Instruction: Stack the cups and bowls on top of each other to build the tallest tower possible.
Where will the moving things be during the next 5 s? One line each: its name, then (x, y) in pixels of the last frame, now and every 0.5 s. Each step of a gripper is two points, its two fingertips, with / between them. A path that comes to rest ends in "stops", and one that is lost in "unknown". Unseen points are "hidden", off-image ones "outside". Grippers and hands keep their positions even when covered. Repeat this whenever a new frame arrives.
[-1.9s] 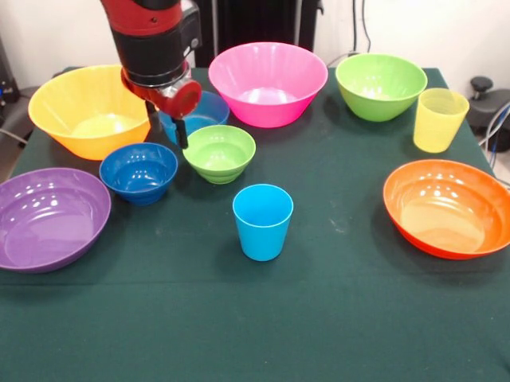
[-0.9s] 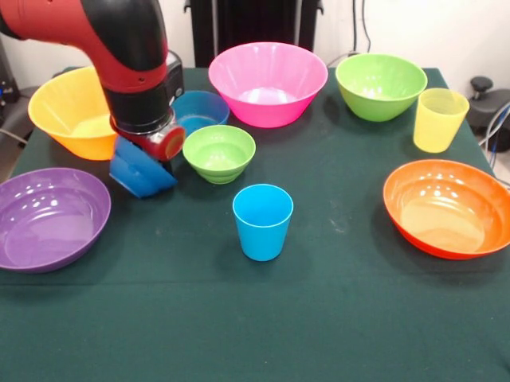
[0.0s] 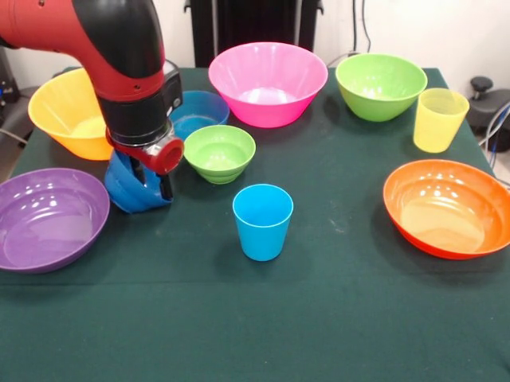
gripper: (163, 197)/(144, 185) (163, 199)/(144, 187) (167, 195)/(148, 183) (180, 191)/(160, 178) (179, 189)/(159, 177) (180, 192)/(159, 179) (182, 182)/(161, 169) (181, 171)/(160, 157) (177, 177)/(155, 163) (172, 189)/(149, 175) (176, 188)/(155, 174)

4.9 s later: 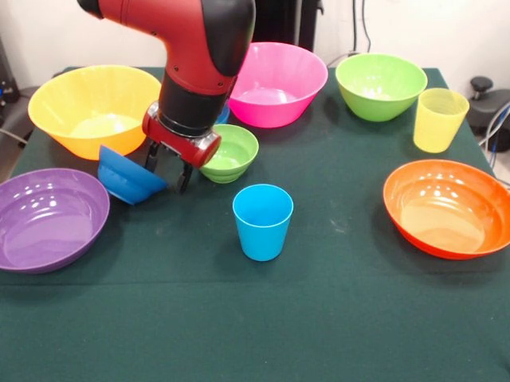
small dark blue bowl: (131, 175) (131, 175) (131, 175) (131, 175) (130, 175) (126, 173) (115, 171) (114, 170) (114, 170) (120, 167) (136, 165)
gripper: (176, 190)/(154, 175) (177, 184)/(155, 169) (177, 185)/(153, 170) (172, 196)/(149, 180) (160, 202)/(138, 186) (153, 203)/(132, 187) (141, 195)/(135, 191) (135, 192)/(135, 192) (135, 193)/(135, 193) (140, 189)/(140, 189) (158, 185)/(158, 185)

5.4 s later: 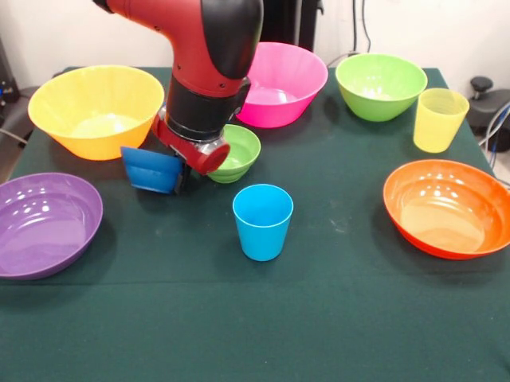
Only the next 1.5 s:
small dark blue bowl: (155, 169) (154, 165) (144, 145) (139, 127)
gripper: (176, 189)/(176, 189) (175, 183)/(175, 183) (167, 158)/(167, 158) (160, 148)/(160, 148)

